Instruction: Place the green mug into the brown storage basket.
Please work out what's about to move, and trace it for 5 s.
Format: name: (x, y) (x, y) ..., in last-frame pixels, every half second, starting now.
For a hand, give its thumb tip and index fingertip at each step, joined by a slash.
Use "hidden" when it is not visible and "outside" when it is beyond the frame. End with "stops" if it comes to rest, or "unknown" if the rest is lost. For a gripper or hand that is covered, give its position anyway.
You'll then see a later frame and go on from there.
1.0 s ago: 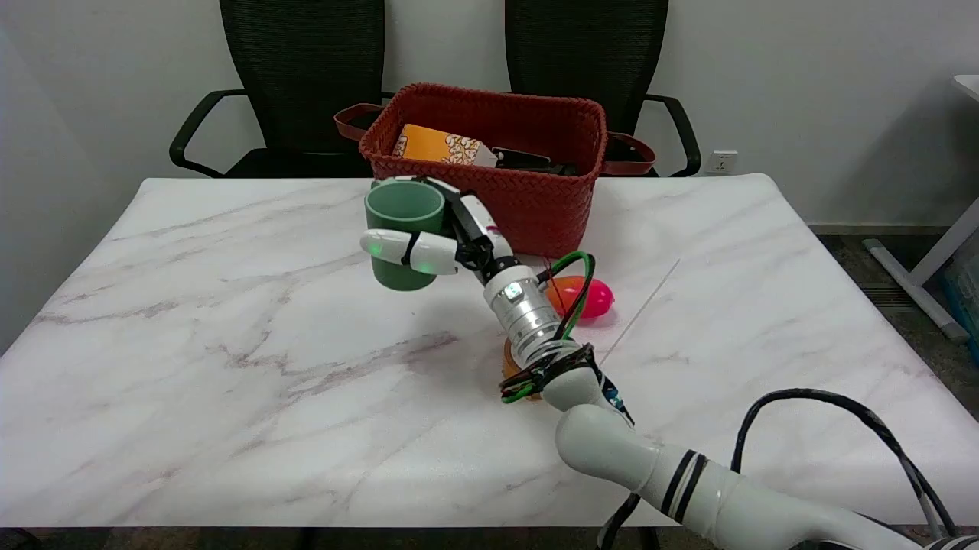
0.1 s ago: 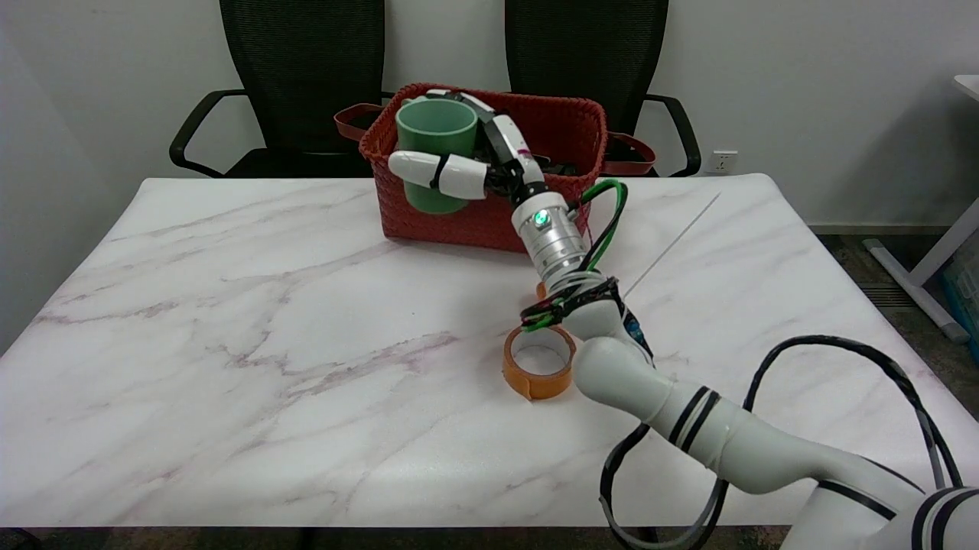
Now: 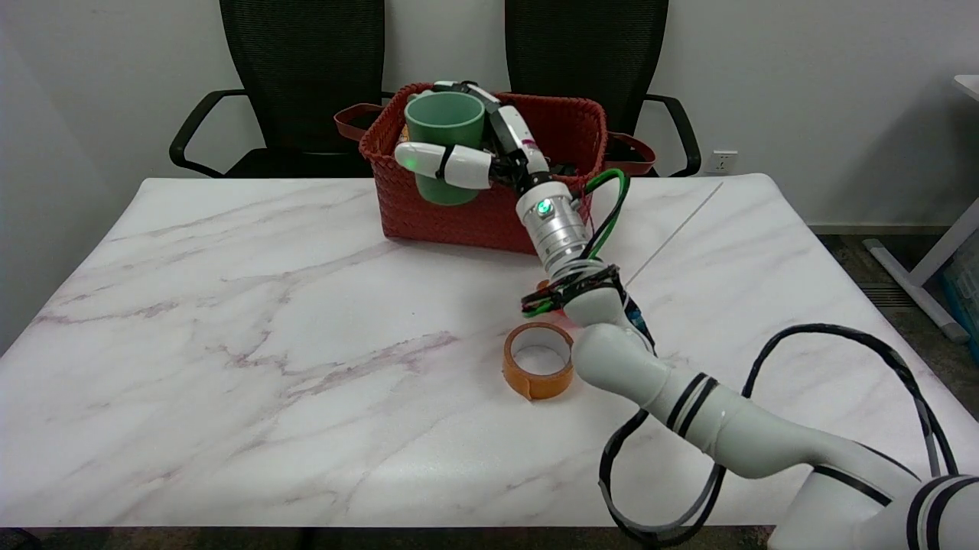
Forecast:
green mug: (445, 147) (467, 117) (483, 99) (496, 99) (505, 108) (509, 119) (509, 127) (507, 151) (505, 167) stops
white five-fingered robot hand: (398, 154)/(415, 95) (420, 122)/(439, 70) (436, 104)/(456, 57) (450, 109)/(474, 59) (461, 130)/(492, 70) (466, 142)/(498, 80) (468, 150)/(501, 87) (462, 152)/(511, 75) (467, 116)/(528, 53) (523, 47)/(587, 0) (639, 43)/(719, 3)

